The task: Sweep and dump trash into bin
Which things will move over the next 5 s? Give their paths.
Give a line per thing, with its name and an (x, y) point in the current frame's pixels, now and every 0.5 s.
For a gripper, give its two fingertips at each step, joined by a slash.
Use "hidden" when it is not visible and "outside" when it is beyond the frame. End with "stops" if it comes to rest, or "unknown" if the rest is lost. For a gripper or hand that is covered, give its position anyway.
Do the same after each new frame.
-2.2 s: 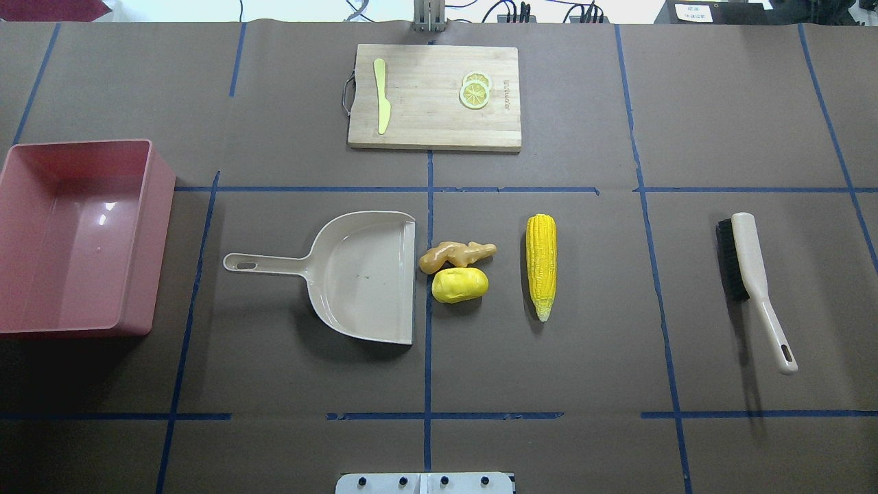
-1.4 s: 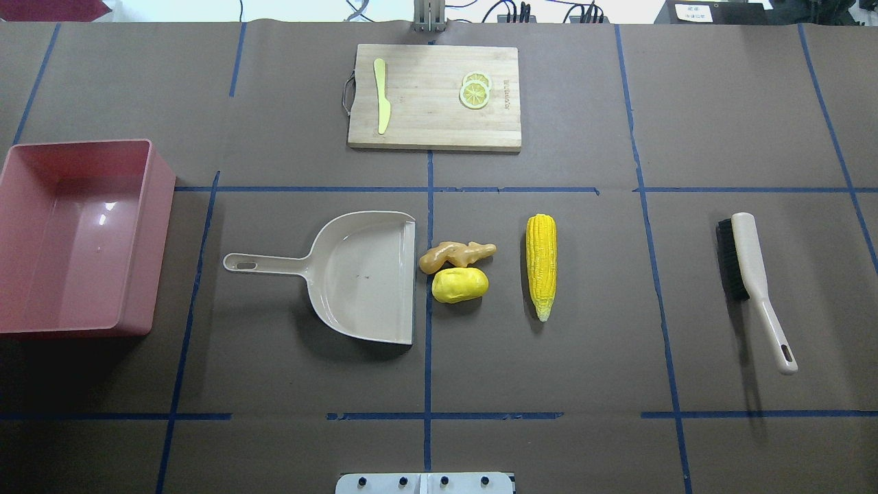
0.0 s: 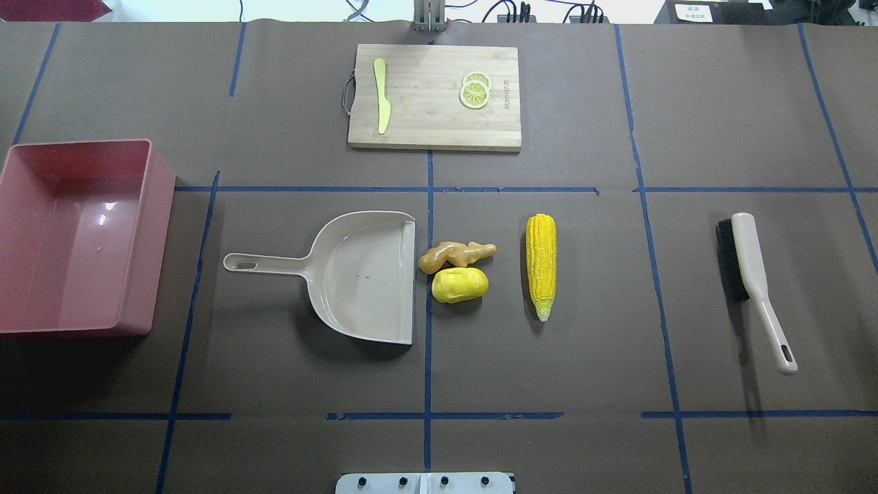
robot's left gripper: outside outside/(16, 129) (87, 131)/(116, 177) (151, 166)/(162, 218) (212, 213)/(209, 267) (247, 218)/(242, 271) (266, 217)/(259, 266) (274, 236)/(267, 285) (276, 243)/(268, 292) (274, 245)/(266, 292) (269, 264)/(267, 281)
robot's right gripper: outside outside outside outside outside outside outside (858, 176)/outside (818, 192)/(876, 200) (801, 196)/(857, 205) (799, 198)/(856, 207)

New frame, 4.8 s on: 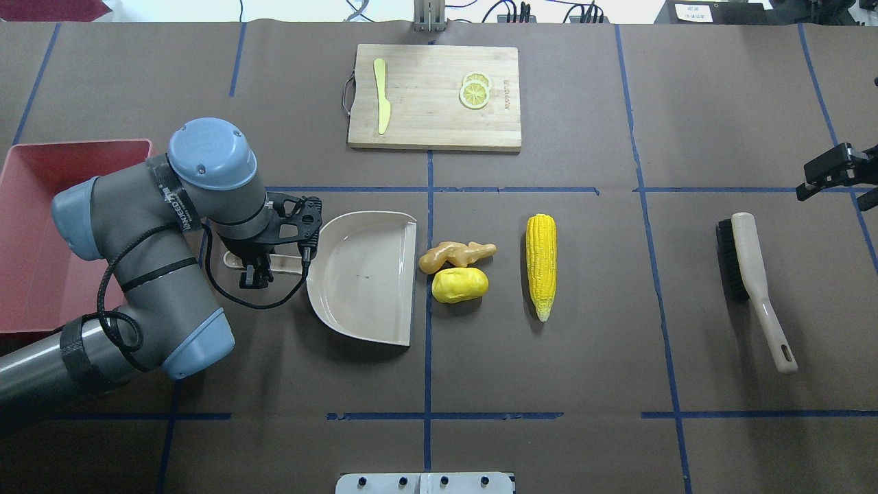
beige brush with black bristles: (752, 283) (752, 283) (752, 283) (752, 283) (752, 283) (752, 283) (753, 283) (761, 285) (748, 286) (724, 287) (701, 288)
robot's left gripper: (271, 256)/(266, 286) (269, 263)/(267, 280) (268, 260)/(266, 278) (265, 255)/(262, 273) (272, 252)/(269, 270) stops
robot's right gripper: (799, 197)/(856, 206) (799, 199)/(856, 208) (803, 208)/(861, 217) (787, 237)/(845, 246) (758, 290)/(815, 300) (738, 321)/(795, 329) (740, 326)/(795, 334) (750, 332)/(782, 336) (755, 332)/(771, 335) (744, 329)/(761, 332) (713, 331)/(730, 333)

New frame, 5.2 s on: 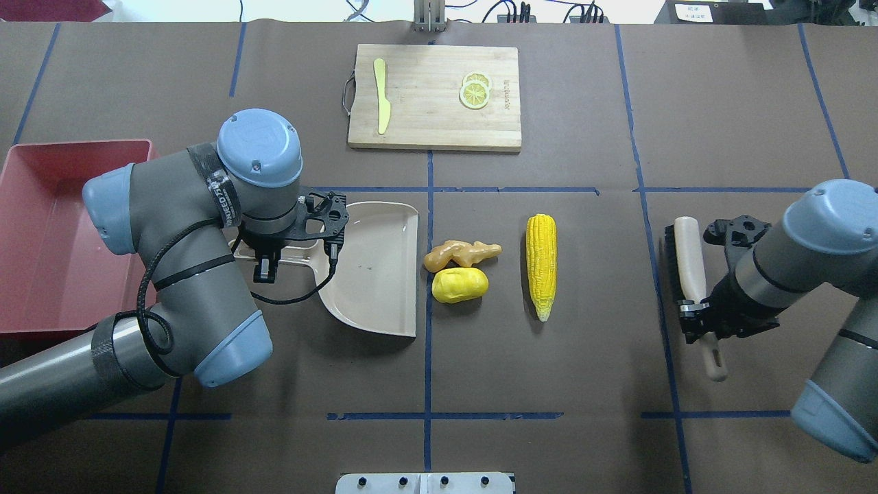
beige dustpan: (351, 266) (354, 269) (356, 272) (357, 272) (358, 273) (359, 274) (361, 276) (363, 276) (365, 279) (368, 280) (372, 264)
beige brush with black bristles: (691, 288) (633, 292) (580, 296) (539, 300) (499, 304) (462, 306) (435, 303) (426, 293) (435, 276) (456, 254) (495, 228)
yellow corn cob: (542, 265) (542, 265) (532, 266) (501, 270) (469, 274) (434, 277) (406, 275) (396, 271) (400, 273) (409, 275) (414, 256)
tan ginger root: (461, 255) (461, 255) (454, 256) (434, 260) (413, 263) (386, 276) (361, 277) (353, 264) (356, 264) (363, 266) (365, 251)
yellow toy potato: (460, 284) (460, 284) (455, 285) (442, 289) (428, 293) (401, 306) (376, 309) (366, 302) (369, 304) (376, 307) (380, 291)
robot's left gripper: (271, 253)/(269, 271) (273, 257)/(270, 275) (275, 261)/(273, 278) (276, 261)/(274, 278) (276, 261)/(274, 278) (277, 263)/(275, 281) (277, 264)/(275, 282) (281, 265)/(279, 282) (287, 269)/(285, 286) (291, 275)/(288, 292) (297, 263)/(295, 280)
robot's right gripper: (690, 339)/(706, 340) (622, 344)/(639, 343) (589, 349)/(605, 348) (544, 349)/(560, 347) (503, 359)/(518, 356) (466, 364)/(481, 361) (438, 359)/(454, 356) (422, 353)/(438, 351) (434, 333)/(451, 331) (447, 312)/(464, 310) (486, 287)/(503, 286)

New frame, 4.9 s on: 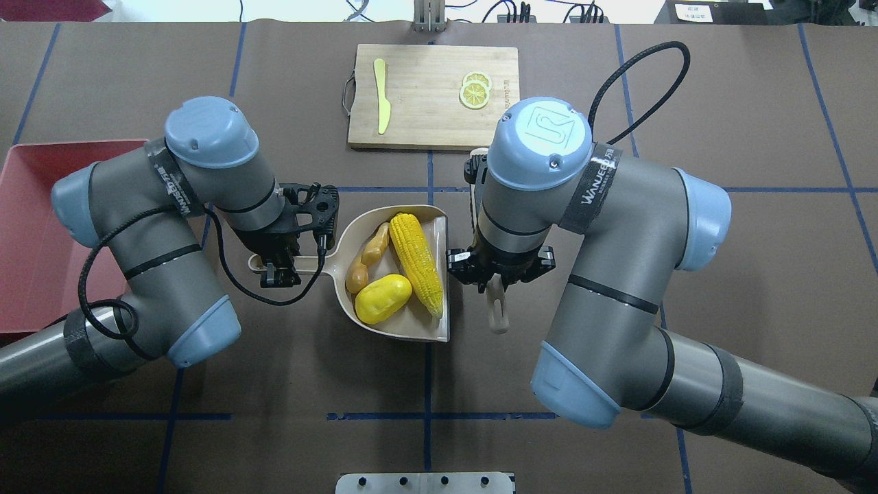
beige dustpan: (375, 272) (357, 227) (277, 202) (163, 191) (38, 176) (3, 184) (3, 213) (3, 236) hidden hidden hidden
beige brush with black bristles: (486, 233) (542, 202) (618, 194) (662, 195) (684, 198) (689, 199) (691, 200) (691, 200) (694, 201) (697, 203) (713, 213)
yellow corn cob: (417, 263) (401, 216) (320, 189) (202, 175) (65, 158) (6, 180) hidden hidden hidden (85, 213) (86, 211)
tan ginger root: (368, 258) (351, 216) (269, 195) (156, 184) (29, 167) hidden hidden hidden hidden (49, 295) (49, 295)
yellow toy potato: (383, 298) (368, 257) (287, 236) (170, 228) (38, 215) hidden hidden hidden hidden (115, 287) (115, 274)
robot's left gripper: (297, 267)/(295, 284) (281, 233)/(280, 250) (199, 214)/(198, 232) (67, 218)/(65, 238) outside outside outside outside outside outside outside
robot's right gripper: (480, 290)/(498, 290) (530, 261)/(548, 261) (620, 257)/(639, 255) (669, 257)/(688, 256) (687, 260)/(706, 259) (688, 261)/(707, 260) (689, 262)/(709, 261) (689, 262)/(709, 261) (691, 262)/(711, 261) (694, 263)/(713, 262) (711, 273)/(731, 272)

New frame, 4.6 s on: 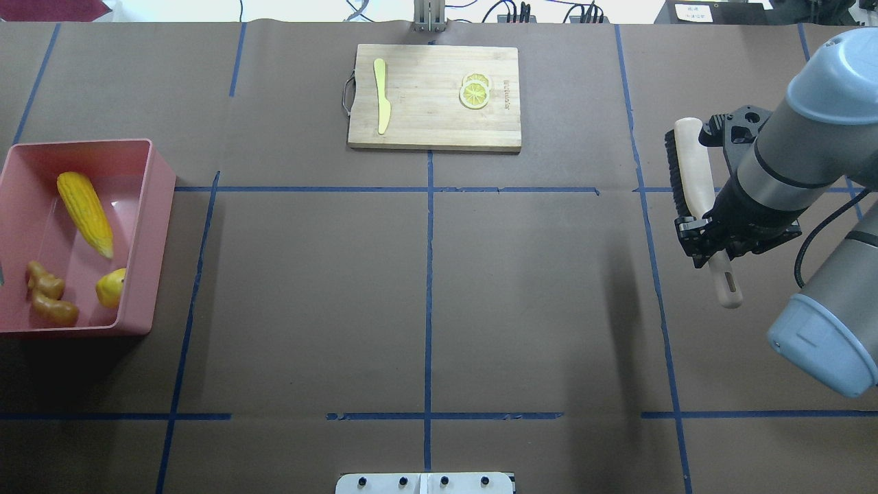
beige dustpan: hidden (3, 181) (7, 173) (70, 166) (140, 184) (179, 199) (225, 222) (271, 245) (305, 260) (324, 266) (335, 275)
beige brush with black bristles: (698, 203) (719, 217) (733, 226) (762, 263) (785, 294) (791, 298) (787, 296) (782, 294) stops
yellow toy potato: (115, 287) (115, 269) (115, 262) (115, 262) (115, 262) (115, 262) hidden hidden hidden hidden (115, 262)
robot's left gripper: outside outside outside outside (19, 193)/(19, 216) (67, 206)/(66, 228) (125, 213)/(122, 234) (181, 232)/(176, 250) (229, 244)/(225, 262) (245, 246)/(241, 264) (257, 260)/(253, 277)
robot's right gripper: (697, 264)/(717, 263) (718, 277)/(737, 276) (743, 295)/(761, 294) (767, 324)/(785, 324) (790, 346)/(807, 346) (796, 348)/(813, 349) (789, 333)/(832, 336) (798, 274)/(857, 284) (798, 233)/(856, 245) stops

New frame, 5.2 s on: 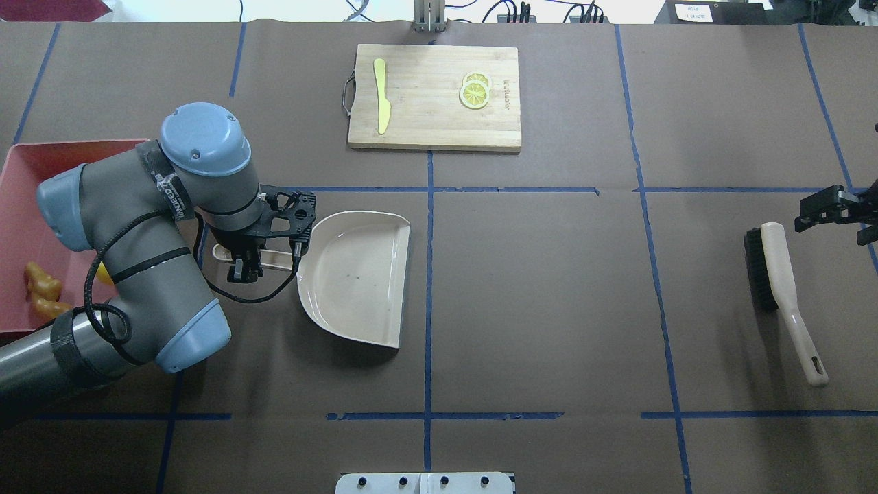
robot's left gripper: (260, 259)/(256, 276) (264, 259)/(260, 276) (261, 245)/(253, 288) (255, 224)/(256, 275) (185, 170)/(213, 216) outside/(15, 142) outside outside outside outside outside
robot's right gripper: (798, 228)/(856, 239) (797, 228)/(855, 239) (797, 227)/(855, 239) (797, 227)/(855, 239) (794, 224)/(852, 235) (783, 213)/(840, 223) (844, 203)/outside outside outside stops

